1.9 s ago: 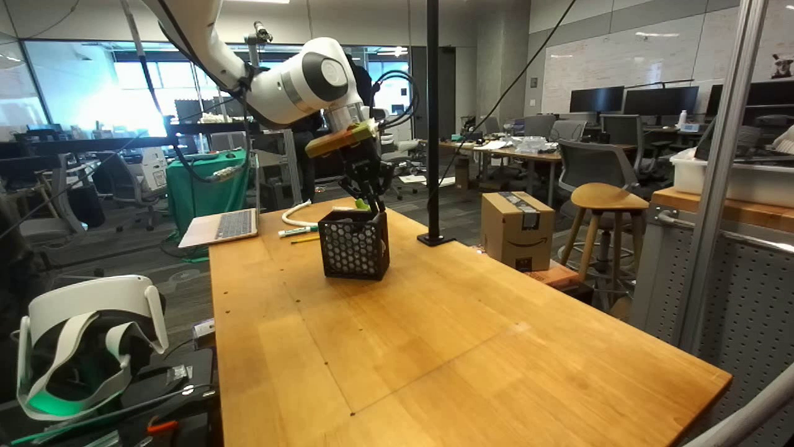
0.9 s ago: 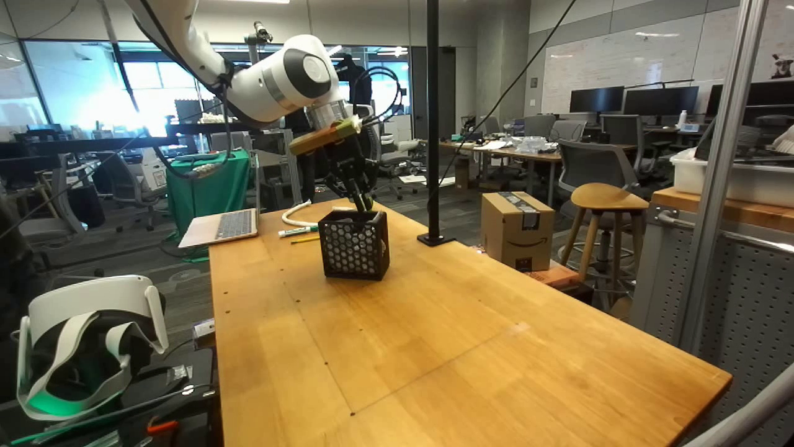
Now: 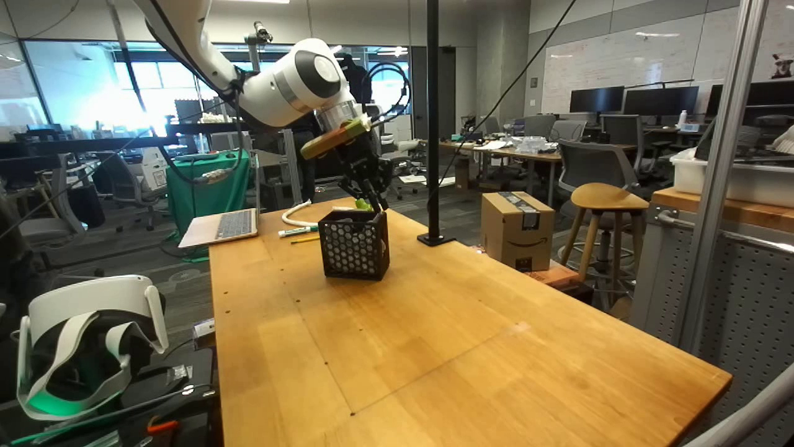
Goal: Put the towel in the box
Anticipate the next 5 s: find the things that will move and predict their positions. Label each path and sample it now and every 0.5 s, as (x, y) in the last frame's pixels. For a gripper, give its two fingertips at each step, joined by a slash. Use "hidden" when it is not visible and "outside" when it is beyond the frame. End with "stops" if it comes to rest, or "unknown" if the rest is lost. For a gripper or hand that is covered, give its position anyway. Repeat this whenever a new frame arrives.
gripper: (387, 208)/(379, 211) (383, 215)/(376, 217) (381, 215)/(374, 217) (373, 213)/(366, 216) (368, 212)/(361, 214) (365, 210)/(358, 213) (360, 209)/(353, 211) (360, 220)/(353, 223) (356, 227)/(349, 229) (347, 241)/(339, 243) (352, 250)/(345, 251)

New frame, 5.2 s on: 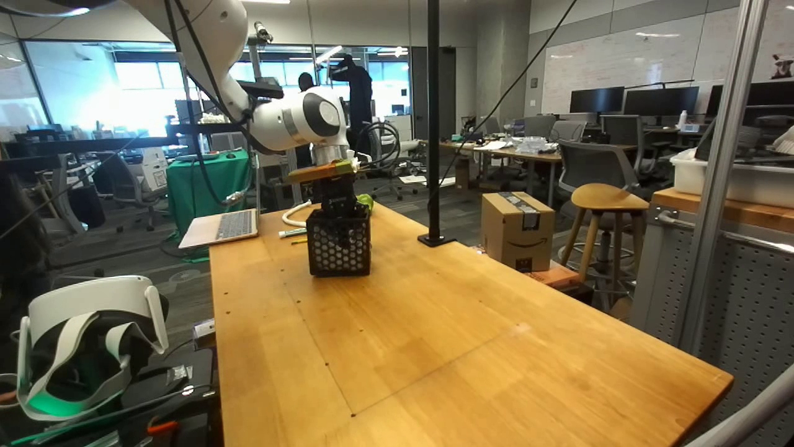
gripper: (351, 249)/(344, 250) (354, 246)/(347, 247) (367, 209)/(360, 210) (379, 165)/(361, 171) (379, 174)/(355, 181) (364, 198)/(358, 199) (369, 212)/(362, 214) (367, 235)/(361, 237) (366, 240)/(359, 242) stops

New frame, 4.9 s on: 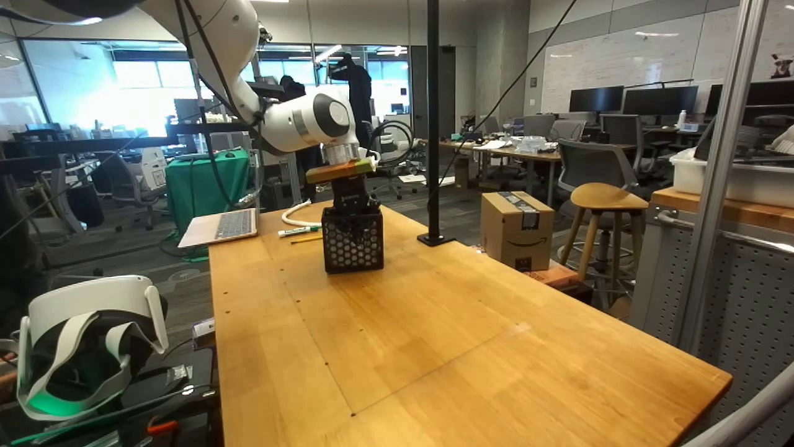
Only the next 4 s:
black perforated box: (352, 238) (356, 234) (360, 221) (356, 229) (354, 236) stops
gripper: (365, 245)/(358, 246) (373, 239)/(362, 241) (380, 224)/(368, 226) (376, 224)/(364, 227) (371, 235)/(365, 237) (378, 227)/(372, 229) (381, 207)/(375, 209) (385, 191)/(380, 194) (387, 189)/(378, 192)

